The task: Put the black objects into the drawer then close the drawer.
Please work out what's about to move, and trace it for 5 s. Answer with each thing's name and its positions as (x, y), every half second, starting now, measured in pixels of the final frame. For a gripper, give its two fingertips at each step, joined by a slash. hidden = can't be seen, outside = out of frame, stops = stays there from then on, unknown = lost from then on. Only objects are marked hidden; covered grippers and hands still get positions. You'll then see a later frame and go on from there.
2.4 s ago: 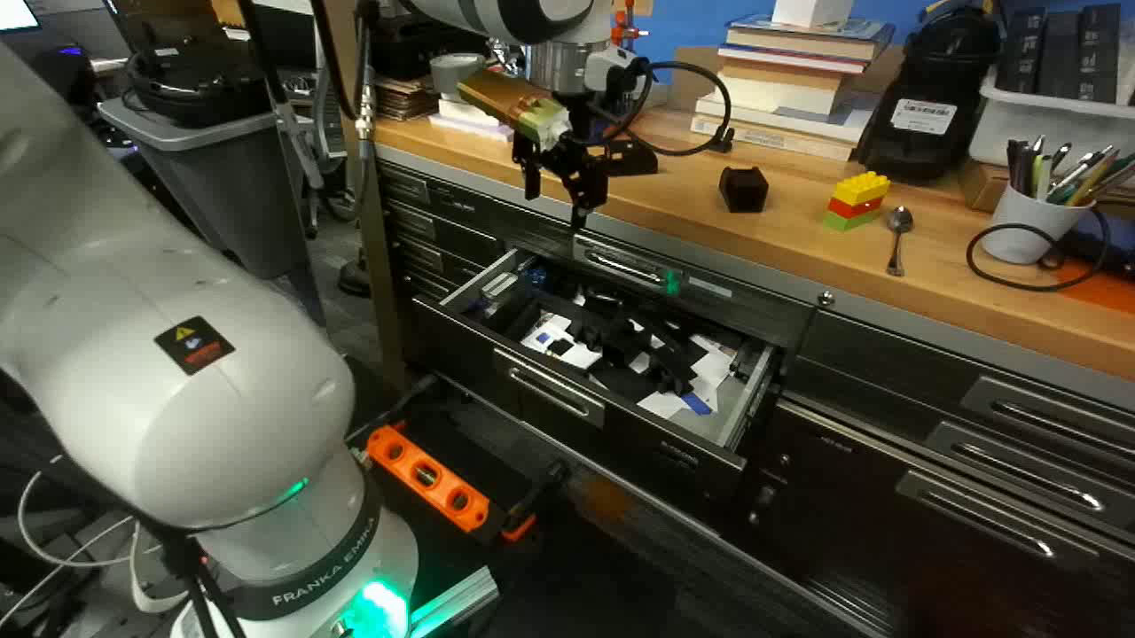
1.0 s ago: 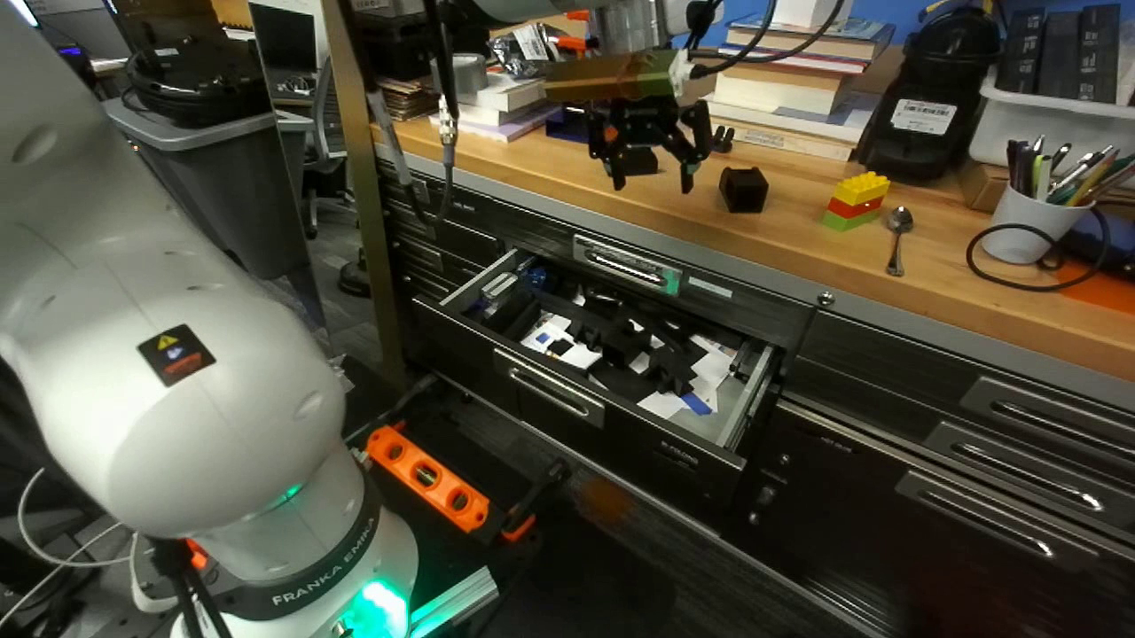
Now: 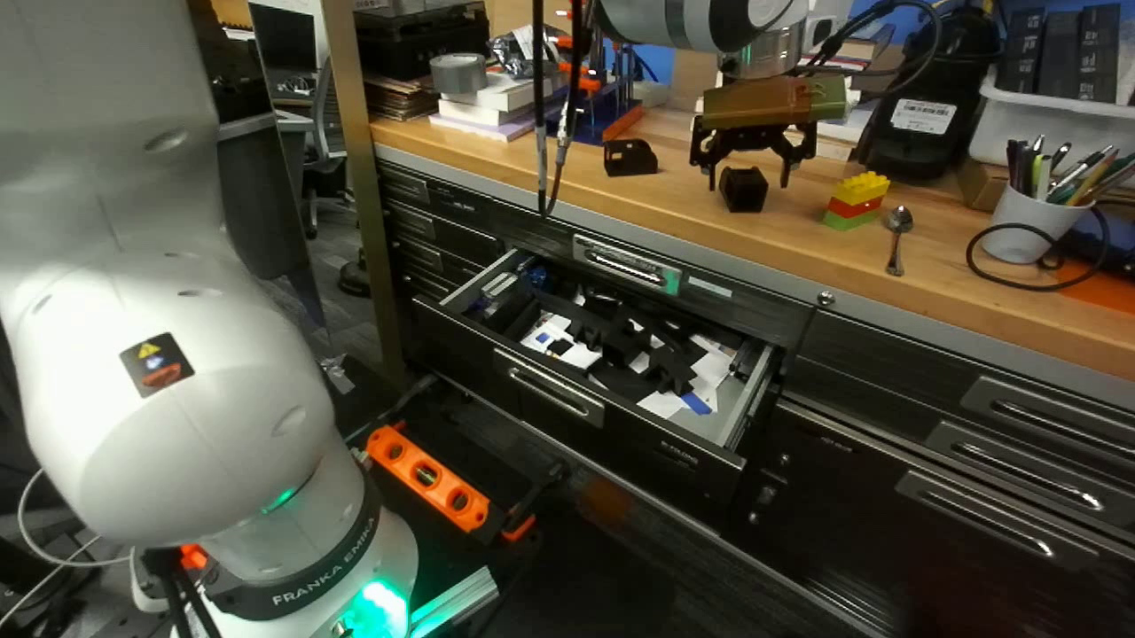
chunky black block: (743, 188) (743, 188) (746, 189) (734, 193) (687, 198) (640, 210) (615, 316) (643, 372) (678, 395) (686, 407) (691, 409)
gripper: (781, 184)/(716, 188) (786, 190)/(724, 193) (780, 198)/(728, 199) (761, 202)/(729, 199) (723, 194)/(691, 185) (656, 226)/(629, 216) (626, 323)/(605, 309) (665, 371)/(643, 352) (687, 398)/(664, 378) (697, 412)/(672, 393) (719, 416)/(674, 382)

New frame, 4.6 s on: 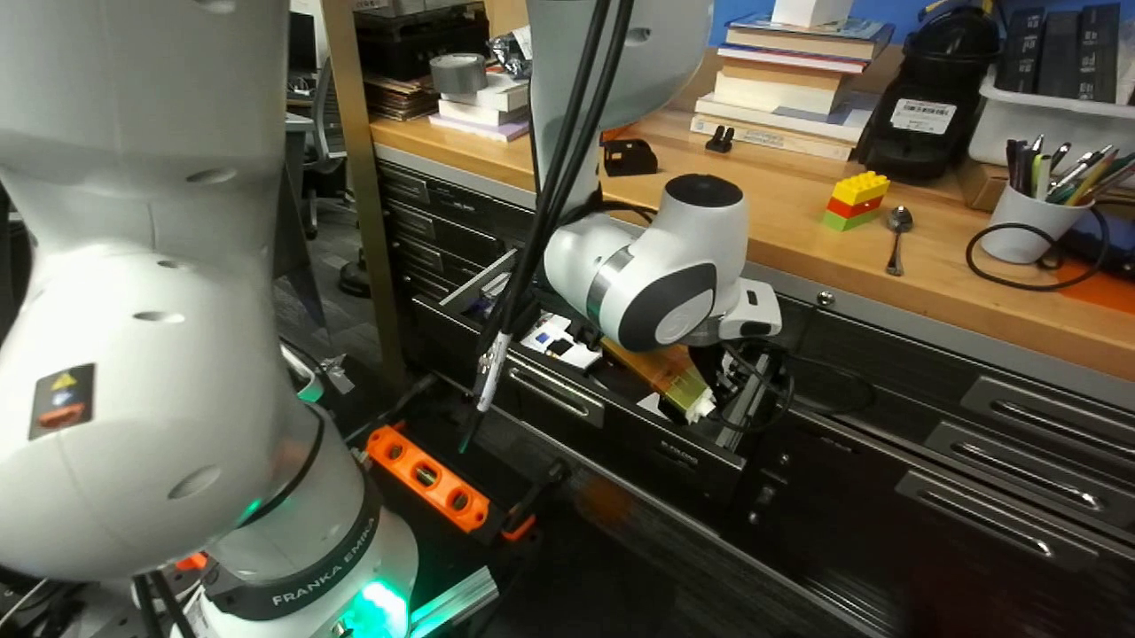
gripper: (701, 412)/(676, 392) (719, 415)/(671, 378) (718, 356)/(670, 322) (698, 252)/(649, 222) (682, 196)/(638, 169) (654, 179)/(622, 154) (640, 158)/(613, 138) (654, 150)/(617, 137) (648, 143)/(612, 127) (640, 144)/(607, 125) (641, 159)/(611, 139)

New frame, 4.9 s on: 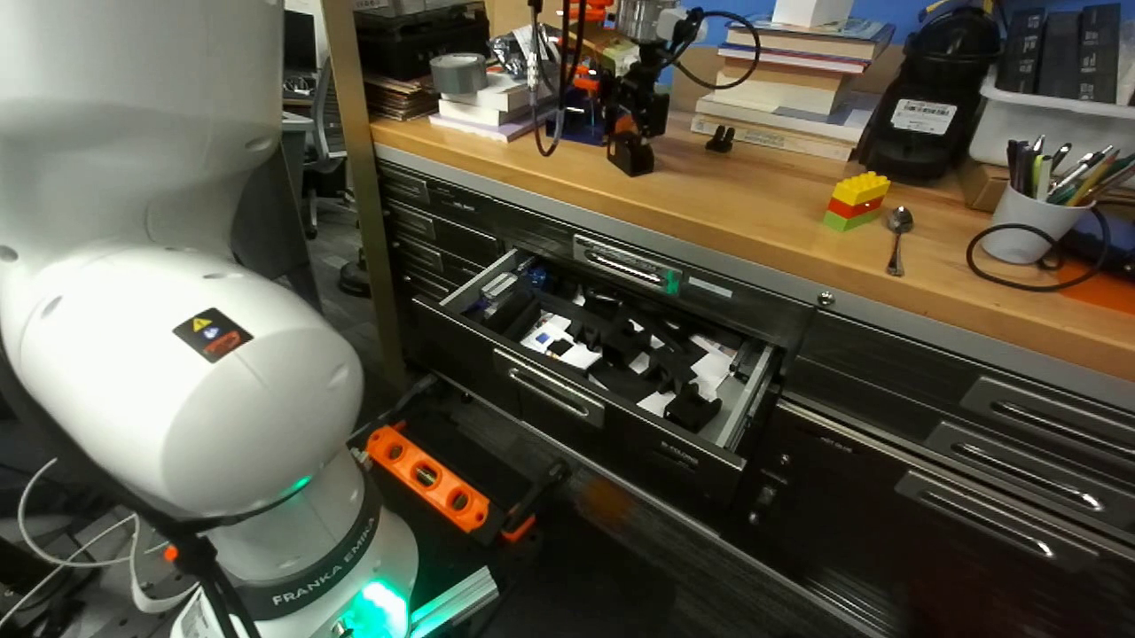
black angled bracket: (630, 154) (630, 154) (631, 149) (635, 154) (602, 184) (566, 246) (567, 315) (586, 353) (600, 367) stops
gripper: (641, 157)/(610, 136) (638, 167)/(616, 151) (635, 160)/(625, 153) (645, 163)/(636, 157) (605, 189)/(598, 183) (566, 258)/(558, 249) (570, 320)/(559, 310) (591, 361)/(577, 351) (604, 386)/(588, 375) (617, 401)/(589, 383) (641, 397)/(596, 368)

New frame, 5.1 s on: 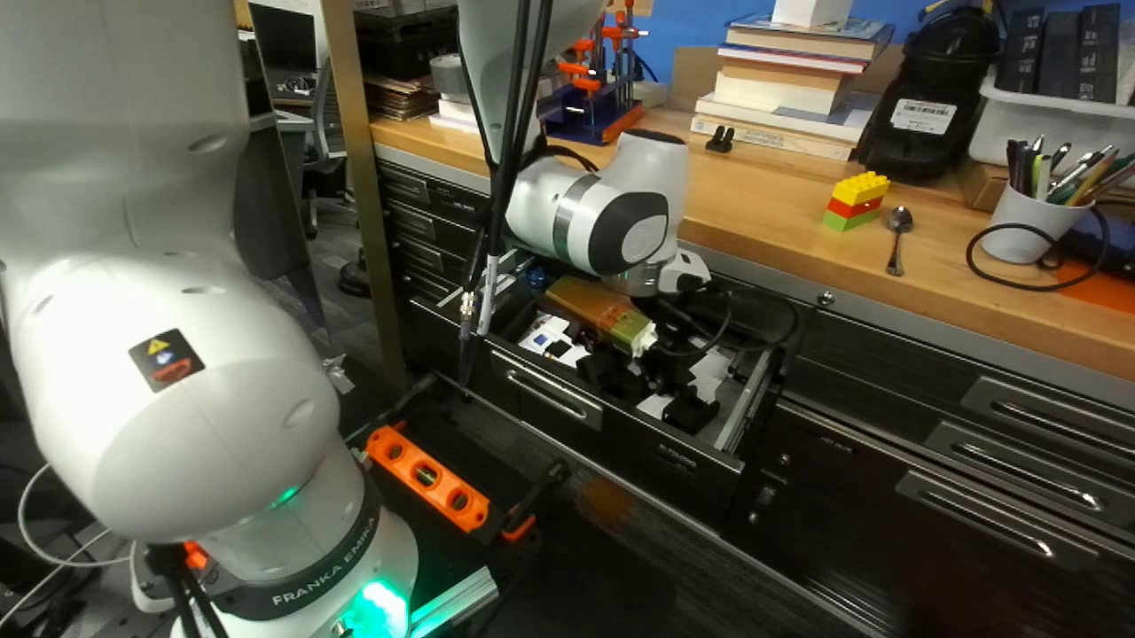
gripper: (644, 394)/(598, 366) (671, 368)/(622, 344) (707, 289)/(652, 273) (741, 196)/(682, 189) (746, 152)/(689, 148) (727, 154)/(675, 144) (726, 151)/(676, 140) (733, 160)/(685, 150) (741, 154)/(693, 145) (749, 150)/(701, 144) (743, 146)/(716, 143)

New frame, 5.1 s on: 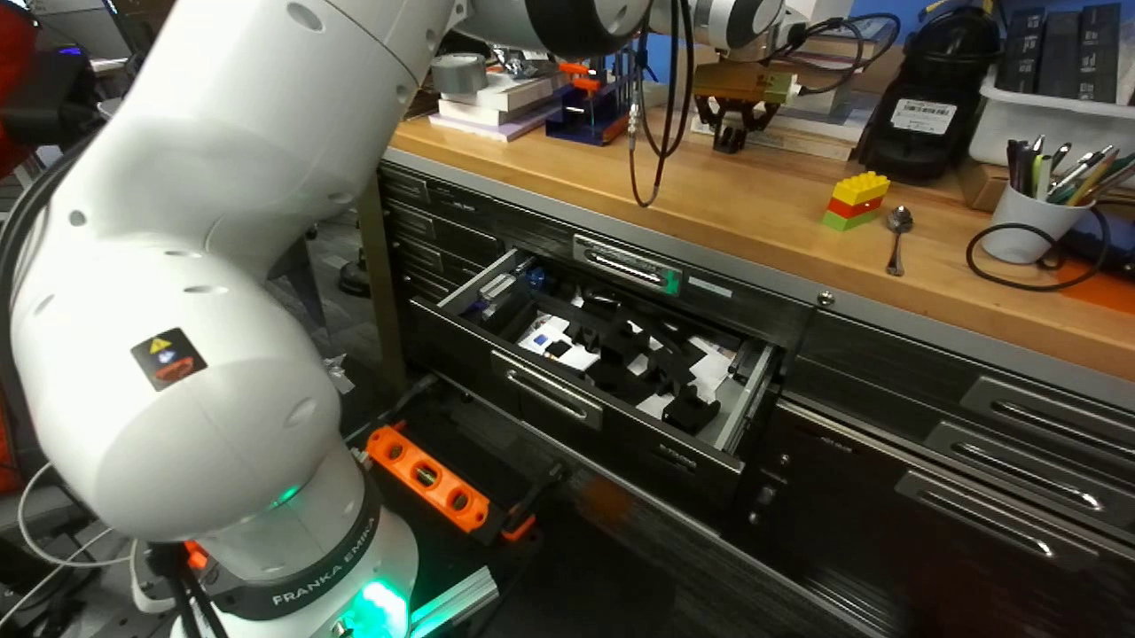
small black clip: (729, 140) (724, 145) (705, 148) (685, 152) (655, 175) (602, 246) (572, 288) (545, 298) (525, 311) (514, 330) (533, 342)
gripper: (742, 146)/(719, 143) (736, 148)/(720, 147) (729, 153)/(713, 152) (717, 145)/(700, 143) (671, 181)/(656, 178) (615, 264)/(601, 257) (585, 296)/(574, 288) (556, 300)/(546, 291) (533, 309)/(525, 300) (523, 334)/(515, 324) (541, 349)/(532, 338)

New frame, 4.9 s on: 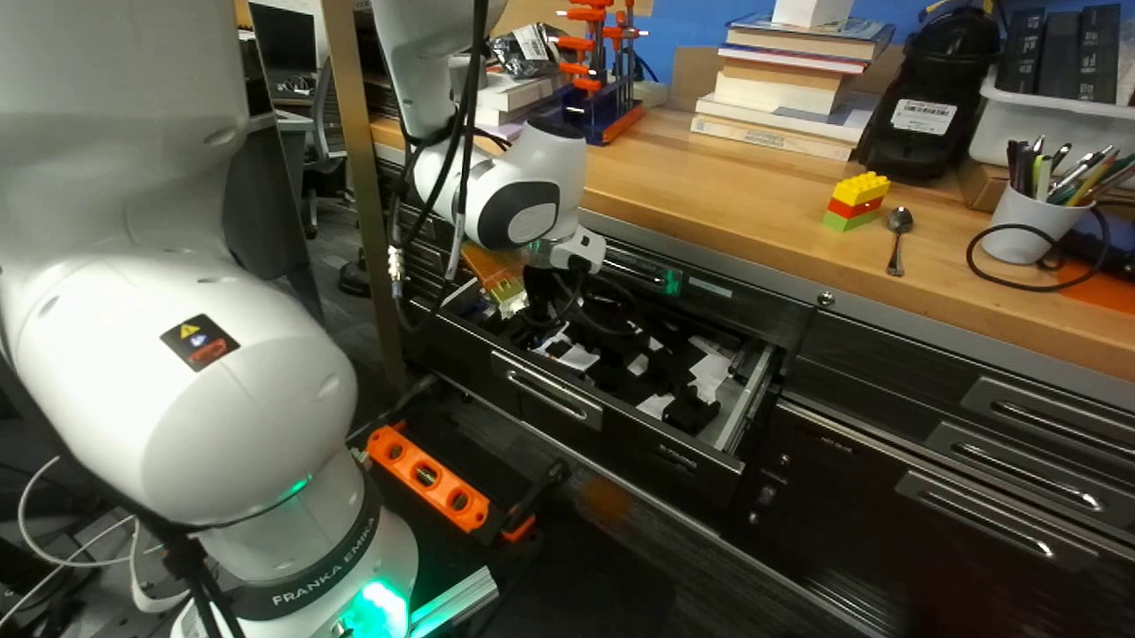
chunky black block: (690, 411) (688, 414) (685, 419) (685, 420) (685, 420) (685, 420) (686, 418) (696, 402) (709, 379) (720, 362) (725, 353)
black angled bracket: (605, 374) (605, 377) (602, 381) (601, 381) (601, 381) (601, 381) (603, 379) (614, 364) (629, 346) hidden hidden
small black clip: (525, 339) (553, 352) (552, 356) (550, 358) (550, 358) (550, 358) (551, 356) hidden hidden hidden hidden
dark metal drawer: (598, 365) (596, 368) (591, 373) (591, 374) (591, 374) (591, 374) (592, 372) (604, 359) (617, 347) (625, 339) (630, 335)
gripper: (533, 346)/(525, 336) (559, 363)/(543, 340) (573, 378)/(551, 343) (570, 371)/(558, 340) (535, 364)/(535, 335) (514, 388)/(536, 359) (535, 382)/(564, 350) (550, 385)/(580, 349) (584, 366)/(606, 323) (597, 352)/(615, 307) (603, 358)/(616, 313)

